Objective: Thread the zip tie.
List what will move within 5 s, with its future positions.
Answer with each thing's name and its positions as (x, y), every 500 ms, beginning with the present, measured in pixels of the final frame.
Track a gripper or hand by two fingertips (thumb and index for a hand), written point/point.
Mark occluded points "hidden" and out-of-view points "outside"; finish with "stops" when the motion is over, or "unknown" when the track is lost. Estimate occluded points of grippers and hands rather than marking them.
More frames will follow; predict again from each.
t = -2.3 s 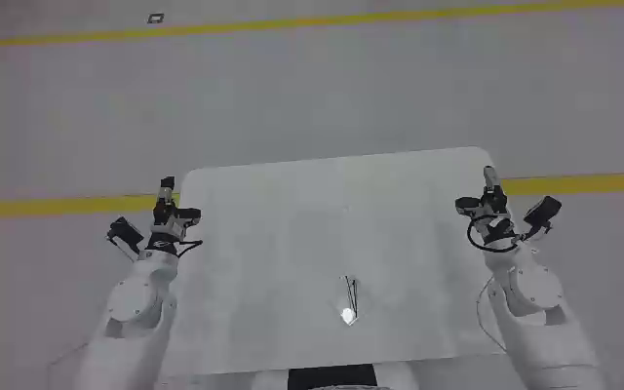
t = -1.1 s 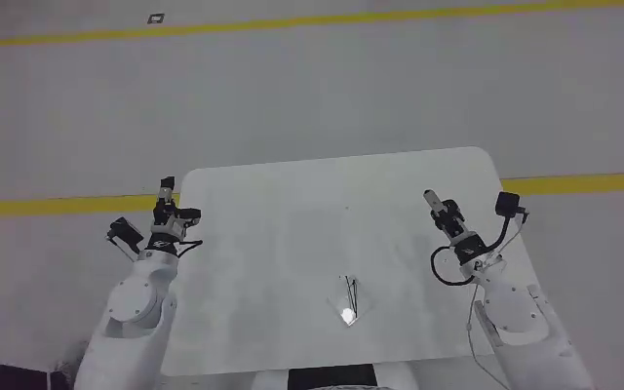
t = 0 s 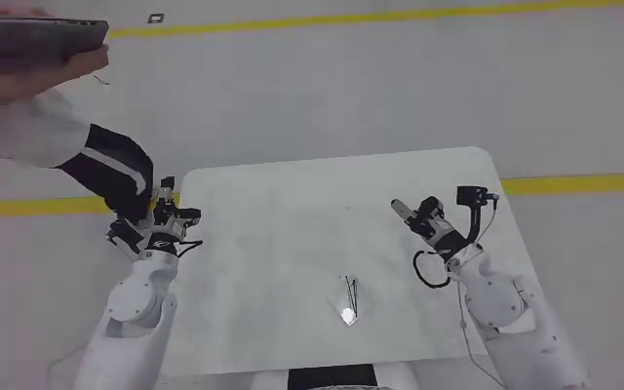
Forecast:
dark gray laptop: (44, 37) hidden hidden (559, 33) hidden hidden hidden hidden hidden hidden hidden
human hand: (105, 49)/(106, 61) outside outside (540, 71)/(551, 70) outside outside outside outside outside outside outside
robot's right gripper: (391, 202)/(425, 203) (378, 220)/(421, 214) (371, 230)/(417, 219) (368, 241)/(416, 227) (370, 243)/(418, 229) (370, 247)/(419, 233) (370, 247)/(419, 233) (370, 247)/(419, 233) (363, 269)/(412, 244) (355, 276)/(401, 247) (340, 310)/(377, 269)

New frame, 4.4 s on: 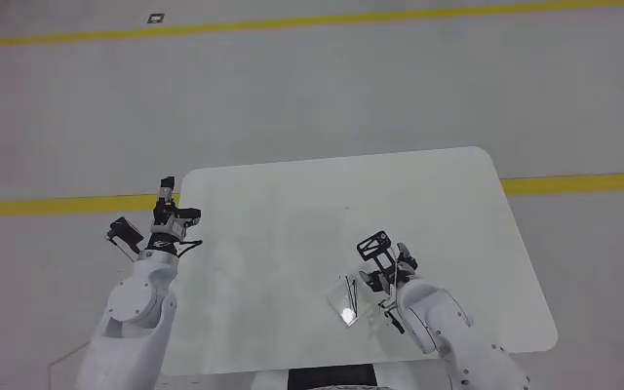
robot's right gripper: (358, 275)/(405, 248) (342, 305)/(380, 264) (337, 313)/(373, 271) (322, 318)/(359, 283) (319, 321)/(357, 285) (318, 322)/(361, 292) (317, 320)/(361, 291) (316, 317)/(363, 292) (317, 311)/(365, 290) (315, 311)/(363, 290) (319, 306)/(362, 288)

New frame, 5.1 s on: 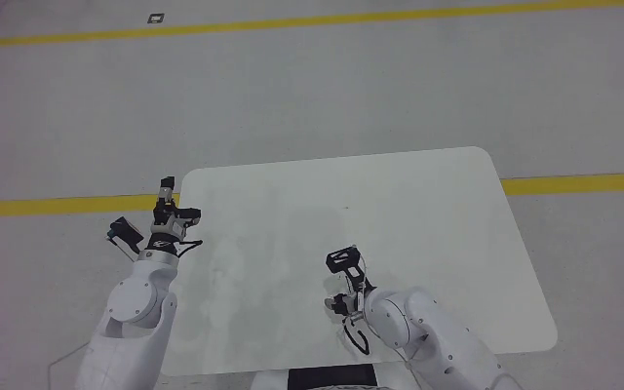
robot's right gripper: (322, 303)/(358, 289) (333, 297)/(354, 289) (339, 294)/(352, 290) (340, 292)/(352, 289) (340, 291)/(352, 287) (341, 289)/(353, 286) (347, 286)/(348, 286) (342, 285)/(342, 285) stops

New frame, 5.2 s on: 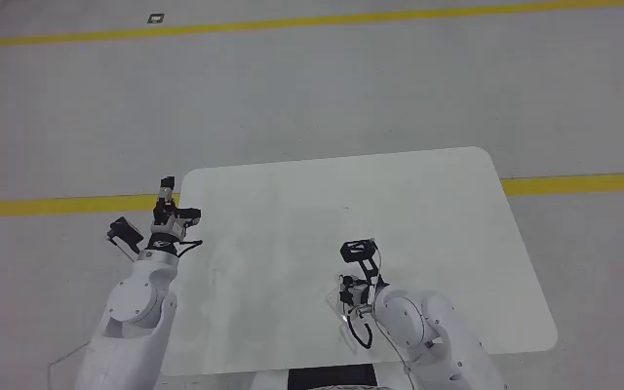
black zip tie: (343, 293) (330, 278) (333, 271) (331, 265) (328, 259) (326, 245) (329, 236) stops
robot's left gripper: (191, 211)/(167, 179) (191, 211)/(167, 179) (190, 200)/(191, 183) (198, 195)/(220, 191) (220, 198)/(265, 218) (253, 208)/(297, 240) (266, 213)/(309, 251) (286, 224)/(324, 270) (293, 226)/(331, 274) stops
robot's right gripper: (341, 286)/(342, 286) (329, 270)/(329, 270) (333, 263)/(334, 264) (332, 259)/(332, 259) (328, 249)/(328, 250) (327, 237)/(327, 237) (330, 228)/(331, 228) stops

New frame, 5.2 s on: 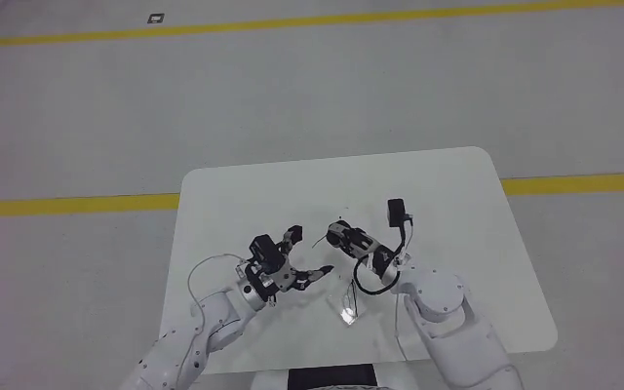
black zip tie: (328, 233) (327, 235) (324, 238) (323, 240) (323, 240) (322, 241) (323, 240) (325, 239) (323, 240) (321, 242) (319, 242)
robot's left gripper: (297, 225)/(332, 271) (306, 230)/(330, 261) (313, 237)/(326, 254) (317, 240)/(325, 250) (318, 241)/(321, 245) (317, 241)/(320, 244) (318, 243)/(319, 244) (312, 235)/(326, 253) (315, 239)/(323, 249) (318, 243)/(321, 247) (319, 245)/(319, 245)
robot's right gripper: (329, 225)/(329, 225) (329, 227)/(329, 227) (325, 231)/(325, 231) stops

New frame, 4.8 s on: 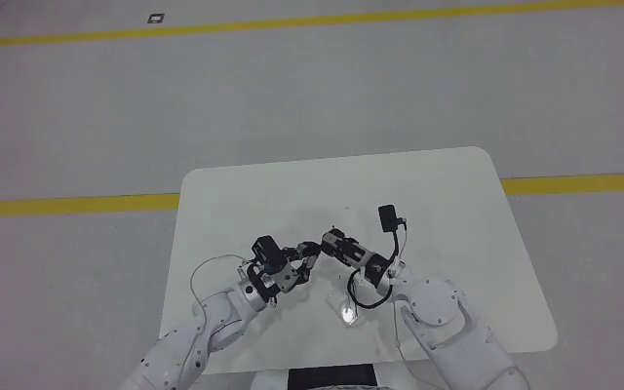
black zip tie: (321, 243) (317, 242) (314, 242) (309, 239) (303, 237) (279, 213) (269, 223) (263, 240) (262, 254) (269, 263) (276, 271)
robot's left gripper: (320, 245)/(320, 246) (314, 242)/(314, 243) (316, 244)/(316, 245) (308, 242)/(308, 242) (302, 239)/(303, 239) (279, 213)/(279, 213) (269, 224)/(269, 224) (251, 249)/(251, 249) (267, 269)/(267, 269) (278, 279)/(278, 279) (278, 279)/(278, 279)
robot's right gripper: (323, 235)/(323, 235) (332, 221)/(341, 238) (343, 216)/(351, 239) stops

